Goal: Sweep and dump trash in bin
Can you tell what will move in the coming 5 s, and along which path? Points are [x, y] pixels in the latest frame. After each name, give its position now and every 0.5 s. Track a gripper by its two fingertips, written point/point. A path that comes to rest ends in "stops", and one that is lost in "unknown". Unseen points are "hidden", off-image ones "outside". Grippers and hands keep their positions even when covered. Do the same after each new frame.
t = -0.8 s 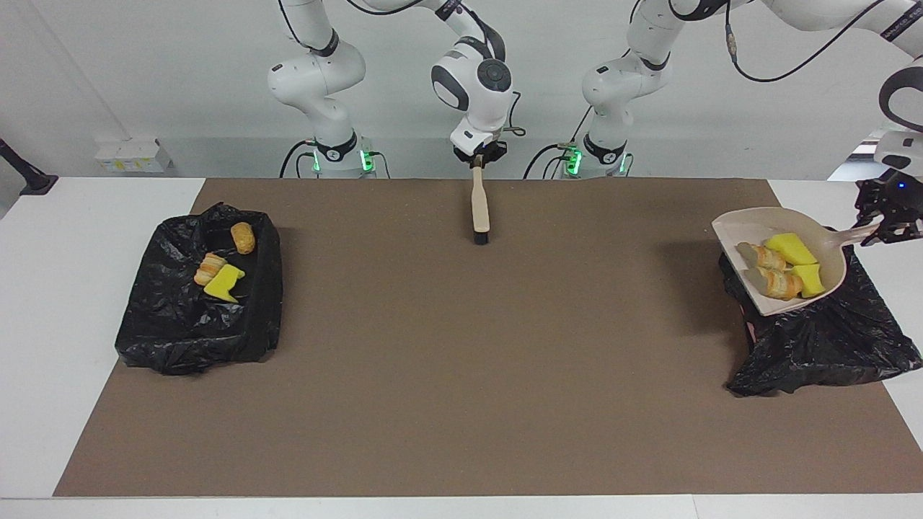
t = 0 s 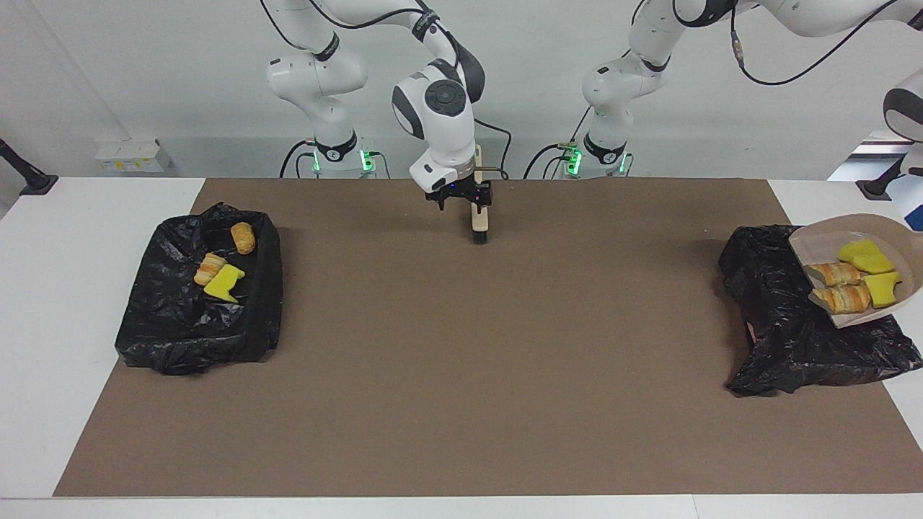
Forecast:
beige dustpan: [862, 267] [871, 265] [890, 238] [816, 267] [747, 298] [661, 309] [578, 309] [541, 322] [512, 335] stops
yellow sponge piece: [867, 255] [812, 280] [813, 277] hidden [813, 277] stops
yellow sponge piece: [881, 288] [845, 304] [835, 307] hidden [835, 307] stops
striped bread piece: [834, 272] [803, 303] [798, 304] hidden hidden [798, 304] stops
striped bread piece: [842, 298] [816, 336] stops
robot's left gripper: outside outside outside [884, 203]/[900, 213] [778, 227]/[796, 234] [664, 235]/[680, 238] [568, 241]/[583, 242] [509, 279]/[523, 279] [496, 280]/[517, 280] [543, 292]/[584, 288] [614, 288]/[658, 288]
robot's right gripper: [445, 208]/[478, 211] [393, 235]/[434, 240] [366, 218]/[411, 223] [316, 213]/[364, 219] [257, 175]/[308, 185] [248, 160]/[298, 172] [240, 162]/[290, 174] [236, 163]/[286, 175] stops

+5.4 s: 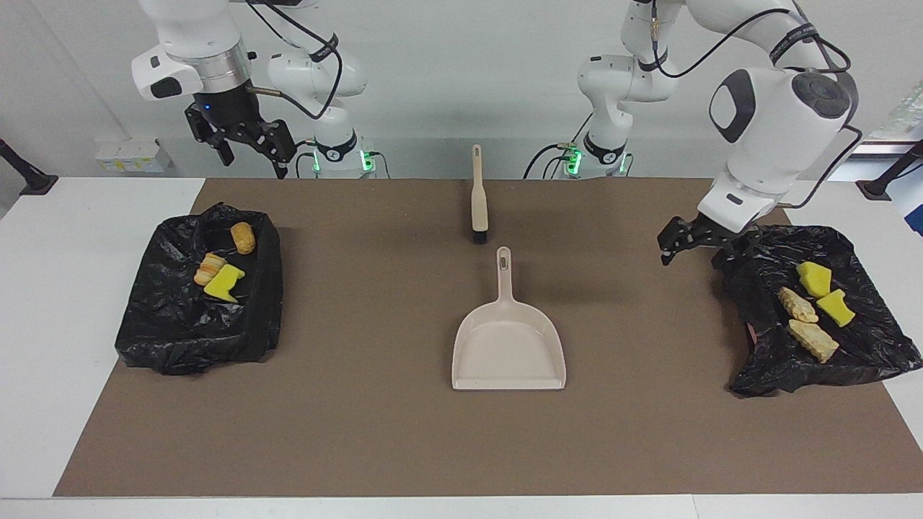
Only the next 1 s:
robot's left gripper: [667, 262]/[713, 265] [712, 245]/[759, 248] [715, 225]/[763, 227]

